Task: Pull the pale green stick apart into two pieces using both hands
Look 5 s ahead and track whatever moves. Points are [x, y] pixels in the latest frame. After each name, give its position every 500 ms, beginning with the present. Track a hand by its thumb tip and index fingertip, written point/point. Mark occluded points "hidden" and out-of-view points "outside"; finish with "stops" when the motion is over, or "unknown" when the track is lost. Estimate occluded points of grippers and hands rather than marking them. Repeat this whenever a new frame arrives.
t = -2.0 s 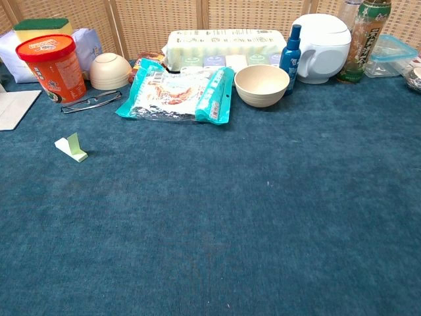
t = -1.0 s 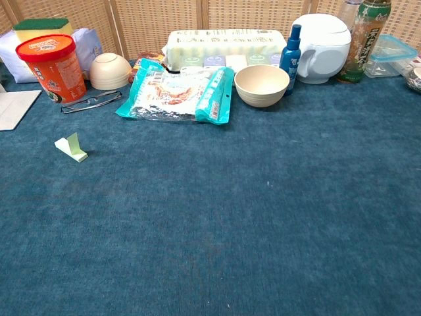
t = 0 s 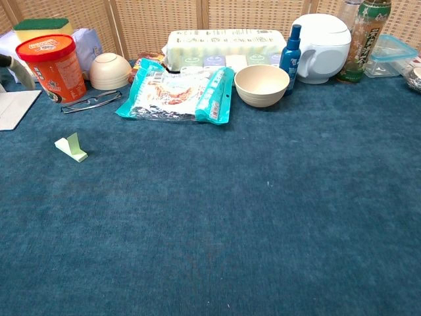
pale green sticky note pad: [71, 149] [71, 149] [71, 149] [71, 149] [71, 149] [71, 149] [72, 149] [76, 147] [84, 146] stops
pale green paper strip: [71, 144] [71, 144] [71, 144] [71, 144] [71, 144] [71, 144] [72, 143] [80, 140] [88, 138] stops
left robot hand: [0, 115]/[32, 89] [19, 140]/[42, 120] [42, 153]/[60, 136] [56, 151]/[73, 134] [63, 151]/[81, 134] [66, 153]/[83, 136] [69, 154]/[86, 138] [77, 149]/[94, 132] [83, 145]/[98, 127] [62, 146]/[74, 132] [65, 148]/[77, 135]

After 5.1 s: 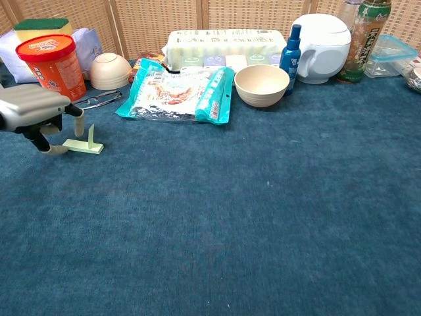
pale green sticky note pad: [84, 146] [84, 146] [83, 147] [82, 147] [82, 139] [84, 121] [92, 115] [120, 116] [149, 116] [167, 114] [177, 114]
pale green paper strip: [89, 138] [89, 138] [88, 138] [85, 139] [86, 131] [85, 109] [91, 100] [120, 102] [152, 102] [172, 101] [183, 102]
left robot hand: [67, 149]/[79, 136] [68, 151]/[77, 138] [68, 151]/[77, 140] [68, 151]/[74, 140] [67, 143]/[74, 132] [68, 124]/[76, 112] [75, 117]/[85, 103] [102, 115]/[114, 102] [129, 113]/[143, 101] [147, 111]/[161, 100] [157, 111]/[171, 101]
right robot hand: outside outside outside outside outside outside outside [414, 95]/[402, 104] [390, 106]/[381, 116] [364, 119]/[358, 110] [343, 115]/[334, 90]

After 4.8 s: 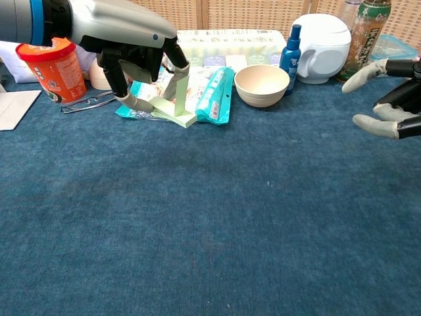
pale green sticky note pad: [173, 112] [183, 118] [192, 120] [199, 123] [203, 124] [205, 125] [206, 129] [205, 131] [208, 129] stops
pale green paper strip: [179, 99] [190, 107] [199, 108] [207, 111] [211, 113] [214, 114] [213, 117] [214, 120] [218, 119] [221, 118] [223, 119]
left robot hand: [153, 109]/[167, 99] [162, 114]/[177, 104] [171, 116]/[185, 106] [178, 118]/[192, 109] [183, 120]/[196, 111] [185, 121]/[198, 112] [186, 124]/[200, 116] [186, 125]/[199, 117] [188, 125]/[201, 116] stops
right robot hand: [354, 118]/[343, 91] [328, 109]/[319, 88] [296, 111]/[285, 95] [271, 111]/[256, 98] [254, 110]/[239, 95] [242, 111]/[226, 96] [234, 114]/[217, 99] [234, 116]/[216, 96] [235, 117]/[219, 101] [233, 117]/[221, 108] [231, 115]/[225, 111]

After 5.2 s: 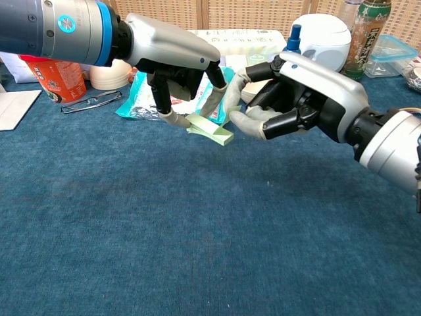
pale green sticky note pad: [210, 129] [207, 128] [201, 125] [194, 124] [174, 127] [144, 128] [131, 127] [125, 132] [113, 146] stops
pale green paper strip: [224, 120] [223, 120] [220, 119] [221, 118] [256, 123] [284, 147] [277, 170] [273, 172] stops
left robot hand: [189, 124]/[203, 116] [187, 125]/[200, 116] [182, 126]/[194, 117] [174, 127]/[185, 118] [156, 125]/[167, 116] [128, 127]/[138, 118] [116, 124]/[126, 117] [112, 113]/[125, 105] [105, 100]/[124, 79] [0, 82]/[18, 59] outside
right robot hand: [231, 115]/[228, 112] [231, 115]/[229, 112] [236, 114]/[233, 112] [245, 114]/[242, 112] [266, 111]/[261, 109] [304, 129]/[292, 123] [323, 138]/[302, 119] [338, 129]/[316, 97] [353, 119]/[330, 88] [412, 106]/[394, 69] outside

